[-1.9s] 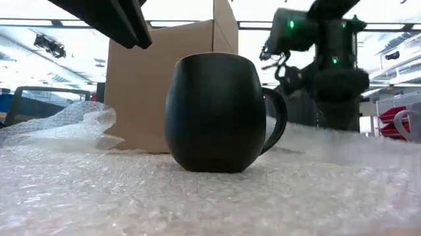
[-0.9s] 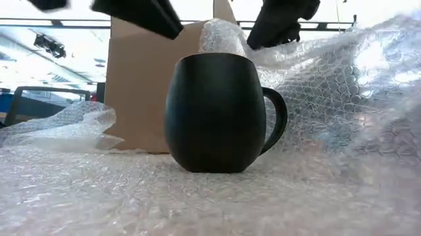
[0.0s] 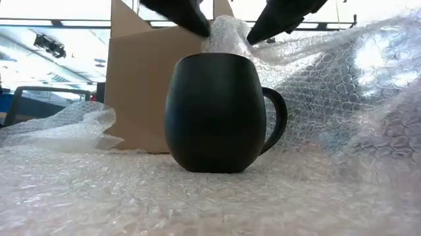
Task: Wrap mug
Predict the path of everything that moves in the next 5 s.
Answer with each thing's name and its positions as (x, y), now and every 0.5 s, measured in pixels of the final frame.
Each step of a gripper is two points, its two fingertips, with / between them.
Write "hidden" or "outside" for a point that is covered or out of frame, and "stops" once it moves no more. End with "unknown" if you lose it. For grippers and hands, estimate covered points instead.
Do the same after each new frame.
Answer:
black mug: (220, 113) (220, 113) (220, 112) (213, 112) (204, 112) (203, 113) (199, 113) (196, 113) (194, 112) (194, 112) (201, 113)
bubble wrap sheet: (243, 149) (243, 149) (243, 146) (240, 140) (237, 134) (234, 134) (230, 134) (226, 134) (225, 135) (225, 136) (229, 135)
left gripper: (206, 36)/(209, 28) (213, 40)/(208, 33) (213, 42)/(206, 35) (198, 36)/(198, 29) (184, 28)/(189, 23) (182, 28)/(187, 24) (178, 20)/(182, 16) (170, 12)/(176, 6) (162, 34)/(168, 29) (155, 52)/(162, 48) (152, 52)/(163, 50)
right gripper: (249, 39)/(252, 44) (245, 36)/(249, 41) (248, 21)/(252, 25) (257, 1)/(261, 3) outside (383, 11)/(387, 14) (399, 24)/(403, 28) (380, 43)/(383, 48) (353, 34)/(355, 41) (334, 22)/(336, 31) (346, 2)/(350, 7)

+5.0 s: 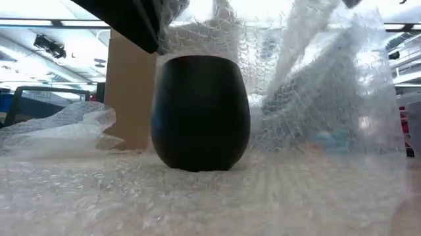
bubble wrap sheet: (229, 134) (225, 137) (221, 140) (221, 142) stops
left gripper: (152, 52)/(162, 50) (154, 48)/(165, 46) (145, 46)/(160, 46) (121, 1)/(139, 8) outside outside (159, 36)/(170, 32) (154, 43)/(164, 42) (145, 50)/(157, 50) (108, 65)/(121, 64) (105, 76)/(119, 73)
right gripper: (346, 2)/(350, 7) outside (248, 16)/(254, 21) (187, 33)/(195, 40) (181, 36)/(189, 41) (179, 35)/(187, 40) (177, 34)/(185, 39) (199, 22)/(207, 27) outside (167, 48)/(176, 52) (181, 41)/(191, 45)

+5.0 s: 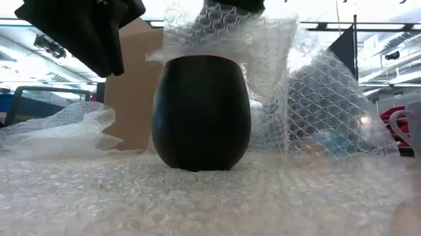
black mug: (201, 113) (203, 113) (216, 114) (229, 115) (240, 115) stops
bubble wrap sheet: (222, 145) (224, 148) (228, 151) (233, 155) (237, 157) (236, 159) (235, 163) (233, 165) (233, 166) stops
left gripper: (105, 77)/(119, 74) (128, 100)/(142, 96) (147, 118)/(161, 111) (167, 137)/(179, 127) (183, 152)/(194, 140) (182, 154)/(194, 143) (182, 154)/(194, 142) stops
right gripper: (182, 41)/(192, 45) (210, 69)/(219, 71) (226, 55)/(233, 56) (241, 42)/(248, 42) (265, 29)/(271, 28) (283, 36)/(289, 36) (250, 75)/(257, 75) (238, 91)/(246, 91) (239, 63)/(246, 63) (240, 35)/(247, 36) (231, 57)/(239, 57)

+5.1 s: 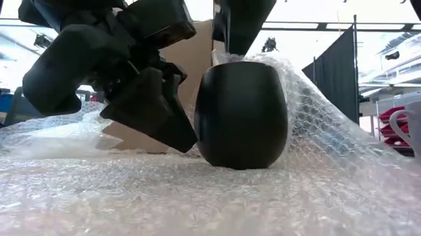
bubble wrap sheet: (232, 169) (232, 170) (232, 169) (232, 169) (232, 169) (232, 169) (232, 169) (232, 170) (232, 170) (232, 169) (227, 161)
left gripper: (185, 152)/(197, 141) (180, 157)/(192, 146) (182, 154)/(194, 142) (181, 155)/(193, 143) (176, 158)/(188, 147) (171, 161)/(184, 150) (166, 160)/(179, 149) (160, 159)/(174, 148) (155, 158)/(168, 147) (193, 127)/(203, 119) (201, 148)/(212, 138)
right gripper: (229, 64)/(237, 64) (241, 117)/(249, 117) (230, 67)/(237, 68) (226, 62)/(233, 62) (227, 86)/(234, 86) (228, 110)/(236, 110) (232, 108)/(239, 108) (235, 107)/(243, 107) (239, 105)/(247, 105) (236, 92)/(243, 92) (254, 73)/(261, 73)

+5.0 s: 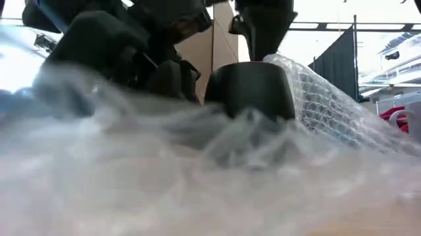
bubble wrap sheet: (227, 161) (233, 169) stops
left gripper: (201, 148)/(212, 138) (213, 160)/(222, 149) (214, 158)/(224, 147) (212, 160)/(221, 149) (210, 161)/(219, 150) (209, 162)/(219, 151) (205, 159)/(215, 148) (197, 154)/(209, 142) (190, 149)/(204, 137) outside outside
right gripper: (254, 73)/(261, 73) (251, 119)/(259, 119) (262, 40)/(269, 40) (256, 89)/(264, 89) (252, 94)/(259, 94) (252, 78)/(260, 78) (251, 71)/(258, 71) (246, 66)/(252, 66) (241, 61)/(246, 62) (239, 70)/(245, 71) (240, 88)/(246, 89)

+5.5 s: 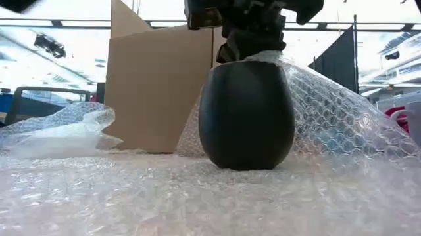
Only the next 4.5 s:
bubble wrap sheet: (234, 167) (234, 167) (234, 166) (233, 166) (231, 165) (220, 159) (199, 145) (192, 133) (194, 131) (196, 128)
left gripper: outside outside outside outside outside outside (101, 59)/(110, 52) (149, 21)/(160, 15) (180, 29)/(191, 18) (197, 41)/(209, 28)
right gripper: (240, 106)/(248, 106) (241, 104)/(249, 104) (242, 102)/(249, 102) (242, 102)/(250, 102) (235, 82)/(243, 82) (224, 37)/(230, 38) (227, 14)/(233, 16) (235, 9)/(241, 11) outside outside

